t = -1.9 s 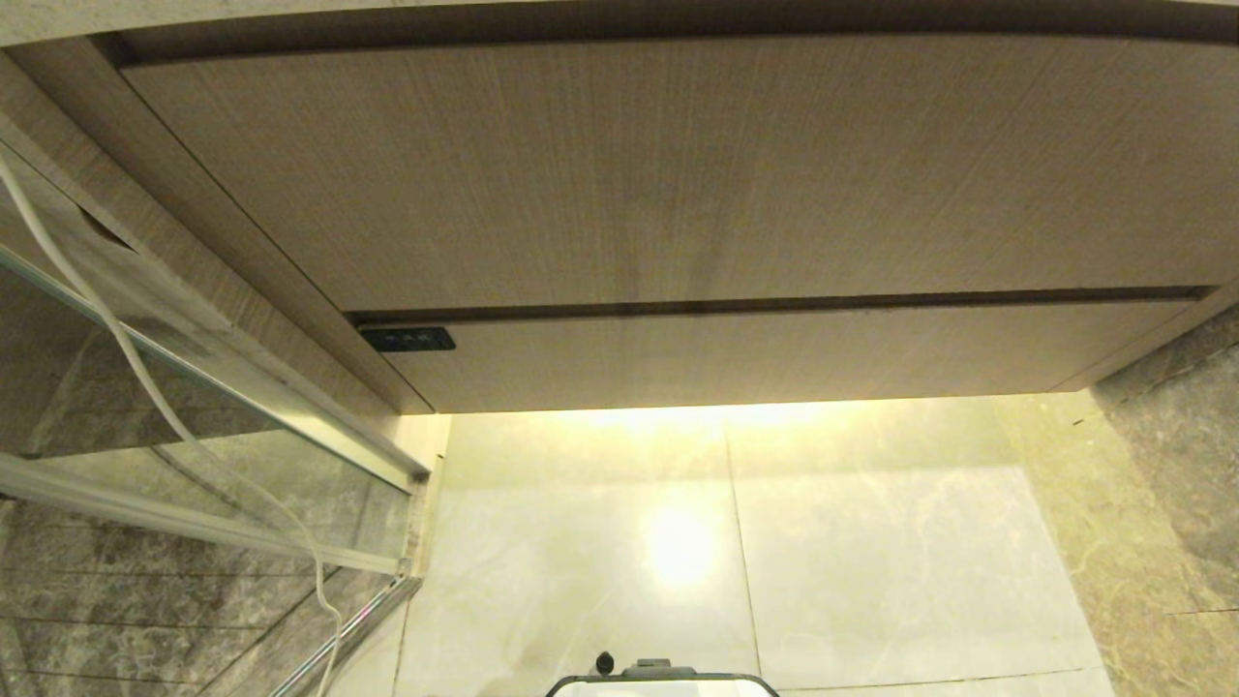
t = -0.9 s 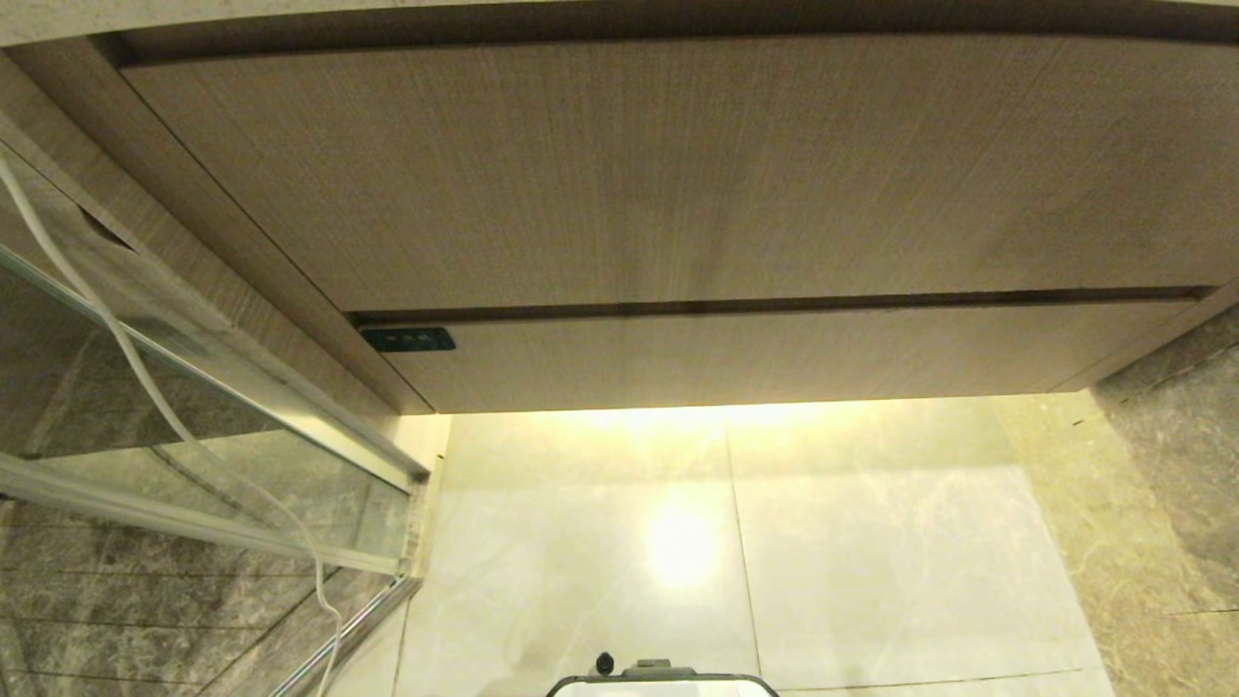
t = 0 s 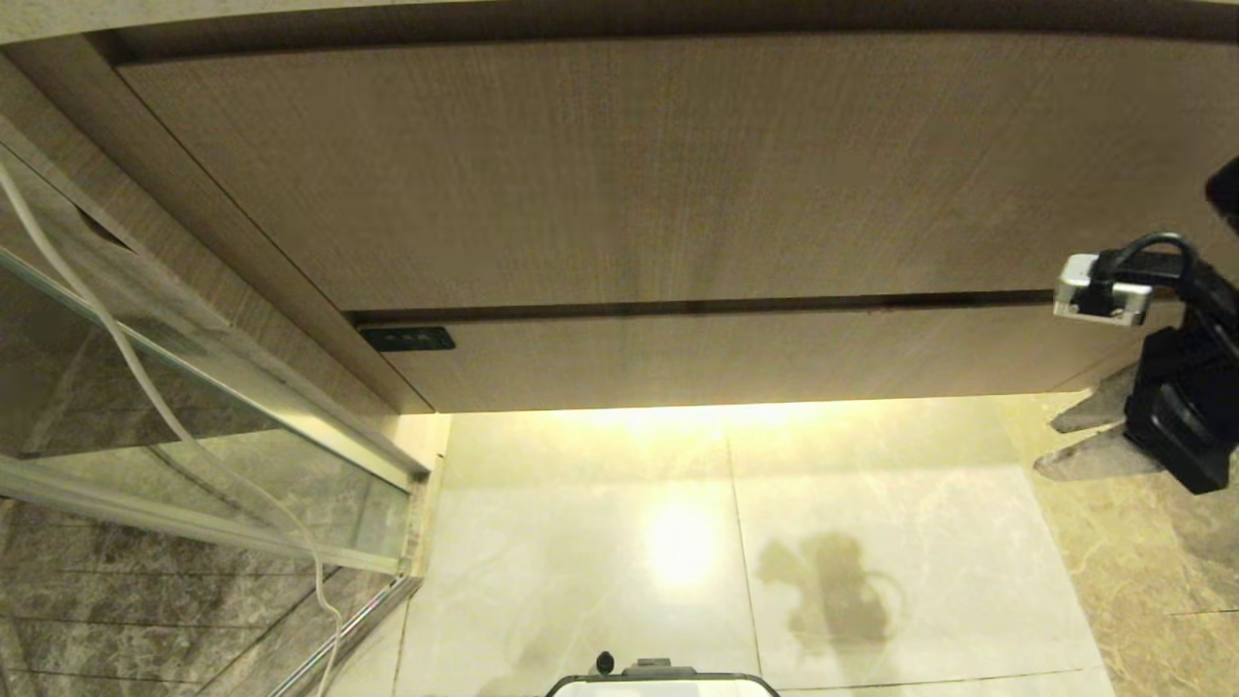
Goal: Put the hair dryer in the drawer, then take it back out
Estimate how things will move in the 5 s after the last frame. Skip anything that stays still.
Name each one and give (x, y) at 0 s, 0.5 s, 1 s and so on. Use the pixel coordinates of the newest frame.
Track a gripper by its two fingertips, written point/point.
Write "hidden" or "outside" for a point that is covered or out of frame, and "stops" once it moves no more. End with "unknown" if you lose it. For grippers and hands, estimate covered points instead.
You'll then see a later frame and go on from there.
robot's right gripper: (990, 497)/(1002, 454) (910, 497)/(941, 424) (820, 421)/(865, 342) (806, 423)/(842, 338) (835, 428)/(857, 337) (841, 421)/(858, 332) (833, 413)/(847, 329) (827, 401)/(842, 317) (832, 400)/(846, 319) (846, 421)/(857, 342) (863, 444)/(871, 364)

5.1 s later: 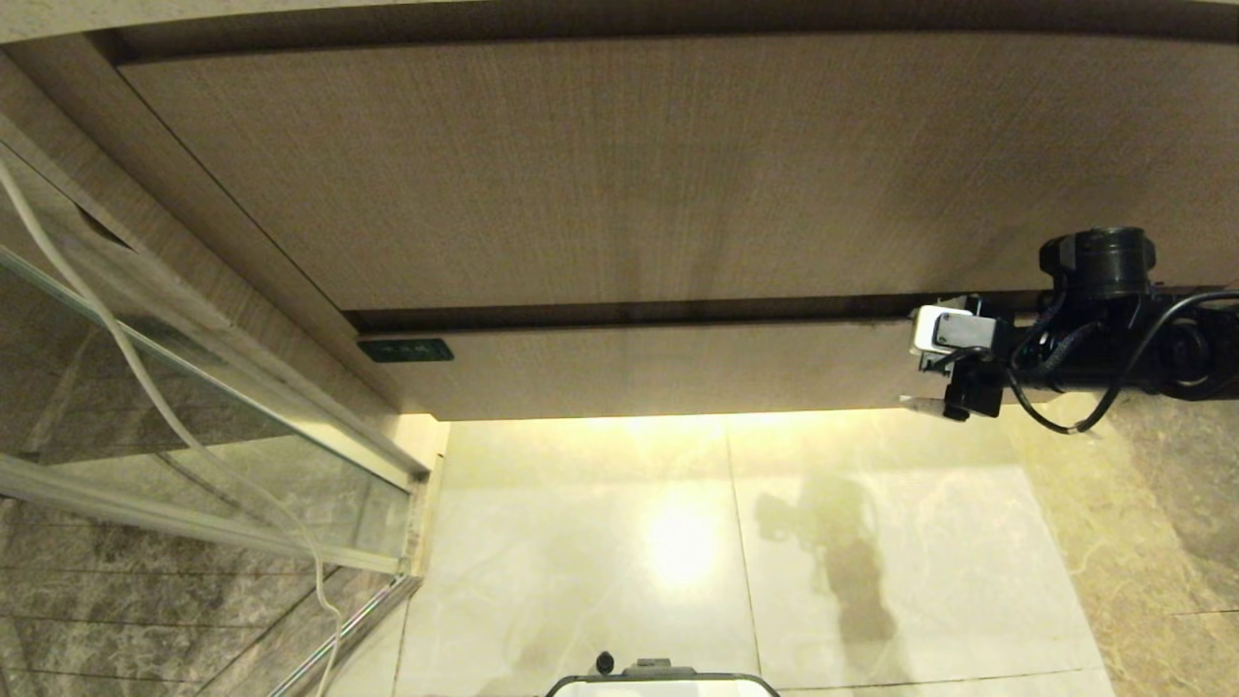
wooden drawer: (765, 362) (765, 368) (767, 377) (767, 381) (769, 386) (771, 396) (773, 409) (776, 428) (779, 452) (782, 487) (784, 507)
robot's right gripper: (867, 448)/(875, 367) (888, 482)/(892, 398) (897, 483)/(901, 396) (949, 550)/(950, 446) (1023, 542)/(1035, 491) (1142, 574)/(1144, 572) (1219, 619)/(1222, 618) outside outside outside outside

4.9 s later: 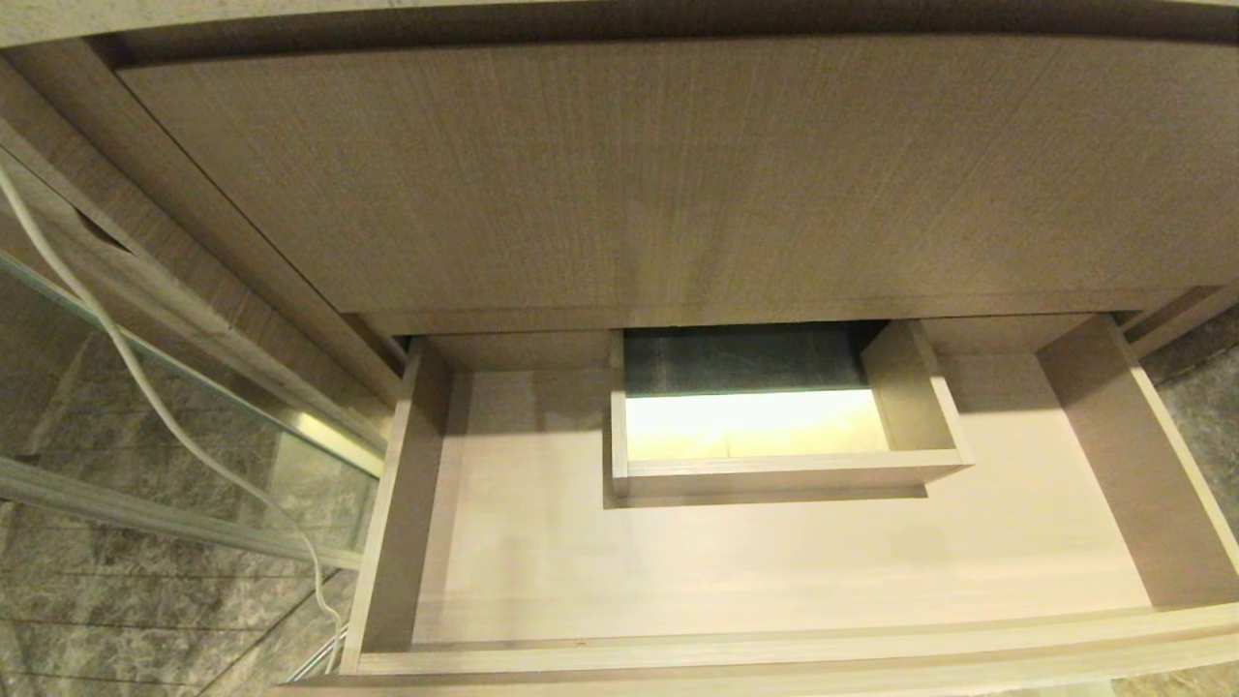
wooden drawer: (784, 507) (784, 507) (784, 507) (784, 507) (784, 507) (784, 507) (784, 507) (782, 508) (774, 514) (764, 520) (755, 528)
white hair dryer: hidden hidden hidden hidden hidden hidden hidden hidden (794, 25) (787, 69) (770, 143)

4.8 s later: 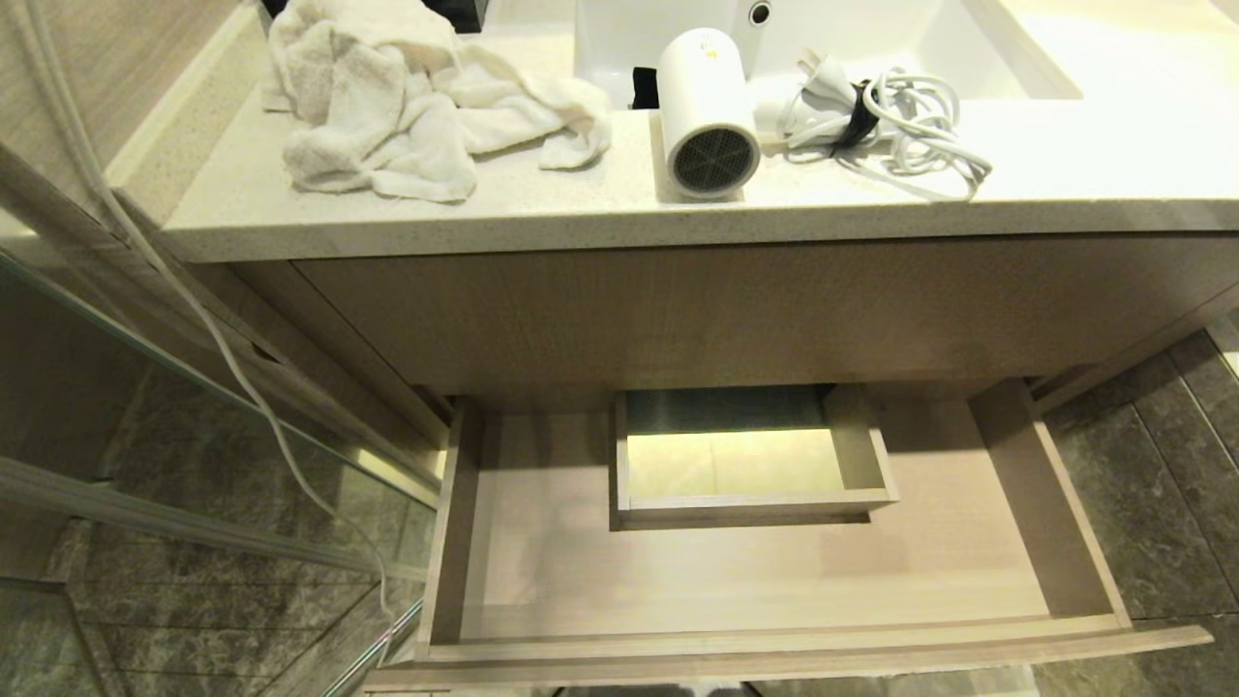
wooden drawer: (759, 525) (749, 533) (741, 538) (738, 542) (738, 542) (738, 542) (740, 570) (744, 606) (747, 639) (749, 658) (749, 658)
white hair dryer: (778, 112) (758, 186) (747, 223) (740, 242) (740, 244) (740, 244) (748, 282) (759, 329) (769, 375) (776, 403) (776, 403)

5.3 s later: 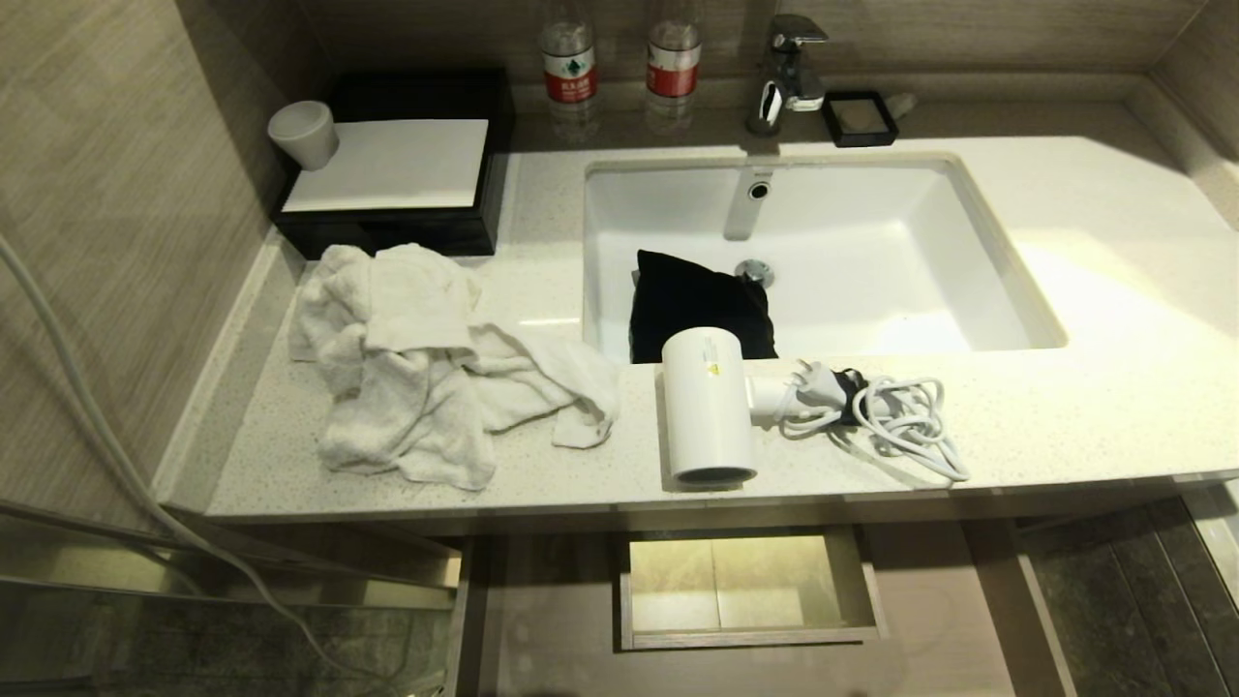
robot's right gripper: outside (1225, 538)/(1227, 536) (1015, 527)/(1015, 521) (994, 510)/(995, 443) (928, 480)/(907, 378) (919, 494)/(871, 377) (925, 497)/(873, 381) (882, 490)/(844, 377) (824, 483)/(802, 374) (795, 491)/(774, 386) (786, 497)/(765, 395)

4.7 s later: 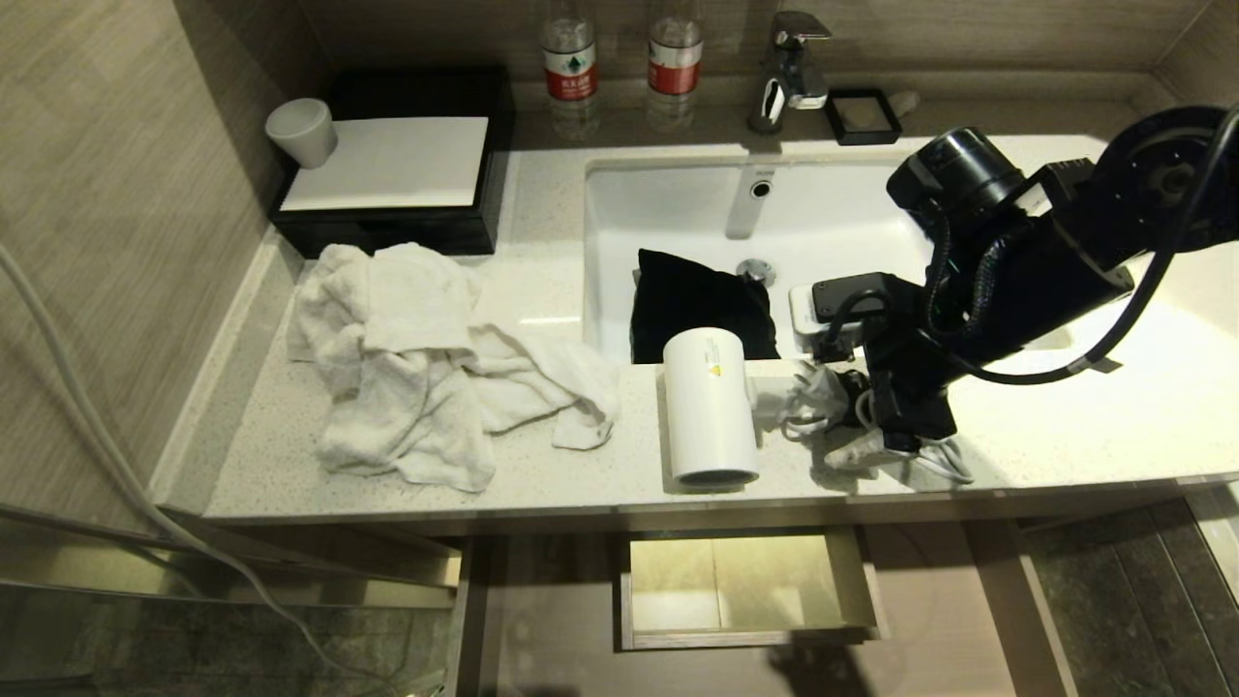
white hair dryer: (776, 403) (776, 403) (776, 403) (776, 403) (776, 403) (776, 403) (779, 401) (794, 407) (813, 415) (837, 423) (877, 427)
robot's right gripper: (792, 494)/(771, 391) (783, 498)/(763, 397) (778, 499)/(759, 399) (777, 503)/(764, 405) (777, 504)/(764, 406) (787, 498)/(775, 401) (796, 489)/(787, 406) (804, 478)/(798, 431) (827, 489)/(820, 439) (842, 478)/(836, 424) (879, 469)/(874, 414)

